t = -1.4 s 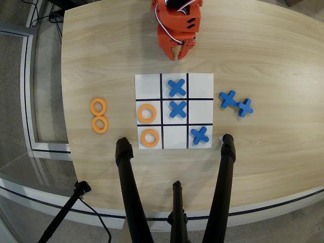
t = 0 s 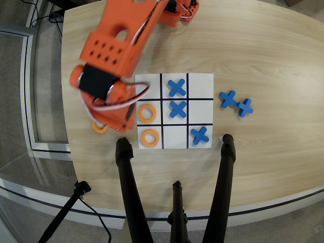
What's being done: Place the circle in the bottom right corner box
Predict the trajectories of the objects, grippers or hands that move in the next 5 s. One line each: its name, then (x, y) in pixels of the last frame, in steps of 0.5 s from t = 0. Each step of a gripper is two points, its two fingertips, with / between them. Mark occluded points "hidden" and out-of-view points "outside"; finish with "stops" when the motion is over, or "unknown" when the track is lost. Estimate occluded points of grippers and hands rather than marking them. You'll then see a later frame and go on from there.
orange ring: hidden (99, 107) hidden hidden hidden hidden hidden (102, 77) hidden hidden hidden
gripper: (113, 119)/(127, 127) (99, 117)/(111, 125) (95, 113)/(106, 120) (97, 110)/(107, 117) (100, 108)/(111, 115) (100, 102)/(111, 109) (109, 79)/(120, 87) (110, 76)/(112, 77) (132, 85)/(134, 86) (155, 79)/(157, 80) (157, 86)/(159, 86)

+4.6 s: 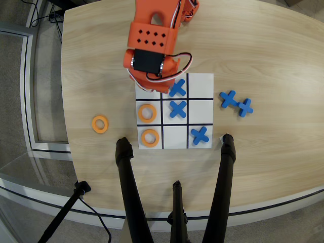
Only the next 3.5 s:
gripper: (155, 82)/(157, 83) (157, 85)/(159, 86) (155, 87)/(160, 89) (152, 93)/(172, 99) (170, 61)/(178, 61) (134, 35)/(135, 37) (130, 7)/(129, 9) (130, 8)/(129, 10)

